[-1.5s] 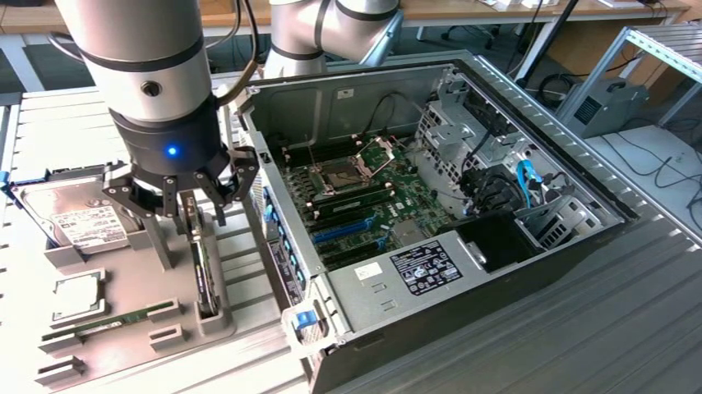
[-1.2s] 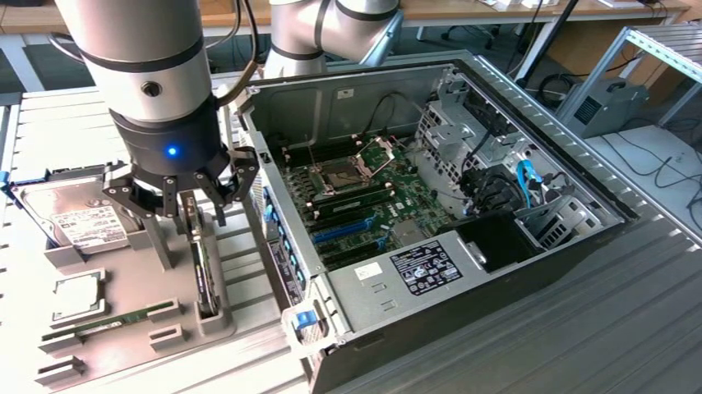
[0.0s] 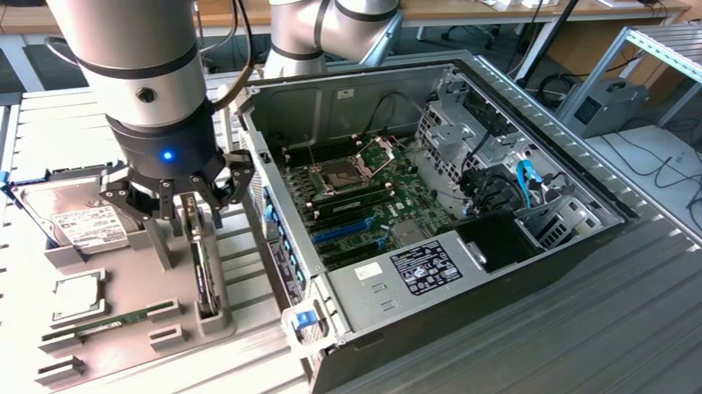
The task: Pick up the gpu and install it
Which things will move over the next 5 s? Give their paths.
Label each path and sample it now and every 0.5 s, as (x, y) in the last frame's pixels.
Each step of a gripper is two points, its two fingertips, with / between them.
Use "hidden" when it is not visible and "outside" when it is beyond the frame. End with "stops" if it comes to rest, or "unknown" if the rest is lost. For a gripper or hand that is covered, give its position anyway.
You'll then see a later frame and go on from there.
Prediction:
gripper: (218, 223)/(183, 231) (216, 226)/(181, 234) (215, 228)/(179, 236) (214, 230)/(178, 237) (213, 231)/(177, 238) (211, 232)/(176, 240) stops

